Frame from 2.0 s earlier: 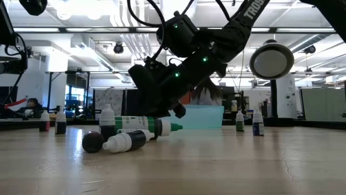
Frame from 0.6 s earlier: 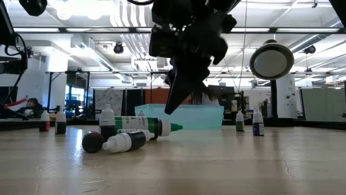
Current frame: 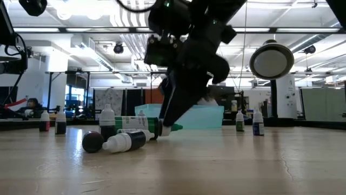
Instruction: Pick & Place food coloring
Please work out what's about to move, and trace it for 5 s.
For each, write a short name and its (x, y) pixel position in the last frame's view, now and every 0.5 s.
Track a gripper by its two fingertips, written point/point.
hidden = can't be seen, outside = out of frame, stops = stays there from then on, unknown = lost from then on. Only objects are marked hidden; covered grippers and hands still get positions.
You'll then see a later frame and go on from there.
large green food coloring bottle: (145, 127) (145, 127) (176, 113) (208, 99) (250, 85) (293, 90) (295, 96) stops
robot's right gripper: (165, 127)/(160, 128) (168, 133)/(163, 133) (165, 132)/(162, 131) (202, 99)/(200, 101) (268, 58)/(275, 64) (303, 54)/(315, 55) (300, 62)/(316, 66) (286, 77)/(304, 82) (214, 89)/(227, 95) (122, 69)/(123, 74) (127, 109)/(124, 107)

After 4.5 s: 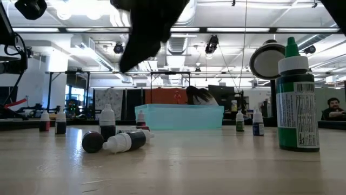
small orange food coloring bottle: (137, 131) (138, 131) (138, 131) (139, 131) (141, 131) (144, 131) (141, 129) (106, 120) (84, 114) (82, 114) (80, 119)
robot's right gripper: (122, 69)/(123, 74) (127, 109)/(124, 107) (123, 121)/(120, 118) (125, 136)/(122, 132) (126, 131)/(127, 129) (132, 136)/(131, 134) (141, 136)/(141, 136) (98, 116)/(100, 117) (66, 103)/(70, 105) (74, 108)/(79, 110) (71, 108)/(78, 111)

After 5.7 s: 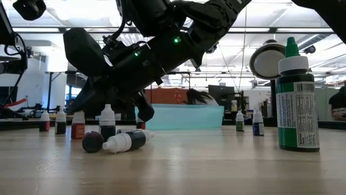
small black food coloring bottle: (135, 135) (135, 135) (135, 135) (135, 135) (135, 135) (135, 135) (137, 135) (155, 131) (207, 109) (230, 113) (229, 118)
robot's right gripper: (71, 111)/(78, 114) (70, 103)/(82, 110) (121, 62)/(127, 72) (148, 112)/(147, 111) (151, 128)/(146, 126) (145, 145)/(140, 142) (148, 145)/(145, 143) (172, 131)/(171, 131) (216, 98)/(220, 100) (239, 105)/(243, 106) (231, 111)/(236, 113)

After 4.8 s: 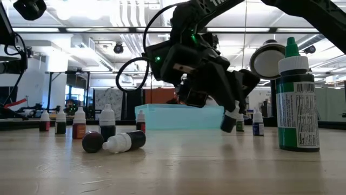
small black food coloring bottle: (230, 117) (226, 120) (222, 122) (220, 124) (224, 124) stops
robot's right gripper: (235, 109)/(240, 110) (228, 111)/(237, 113) (223, 109)/(232, 111) (177, 69)/(185, 76) (135, 56)/(128, 60) (133, 102)/(123, 103) (121, 130)/(104, 126) (120, 137)/(108, 131) (123, 142)/(112, 137) (124, 150)/(114, 143) (121, 149)/(114, 145)

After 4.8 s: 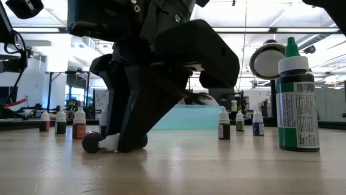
small dark green food coloring bottle: (124, 141) (122, 138) (116, 123) (119, 132) (123, 142) (126, 151) (125, 150) (124, 150) (123, 149) (91, 141) (43, 129)
robot's right gripper: (123, 150)/(113, 144) (112, 141)/(108, 138) (108, 127)/(102, 128) (118, 156)/(113, 155) (112, 154)/(99, 151) (114, 156)/(100, 150) (110, 158)/(101, 153) (103, 156)/(103, 154) (103, 168)/(105, 165) (85, 152)/(89, 151) outside

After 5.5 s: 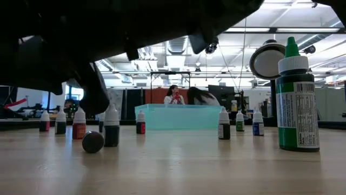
robot's right gripper: outside outside outside outside (49, 56)/(59, 62) (101, 76)/(113, 84) (69, 57)/(80, 66) (111, 87)/(135, 100) (98, 86)/(128, 102) (84, 107)/(114, 120) (90, 123)/(118, 132)

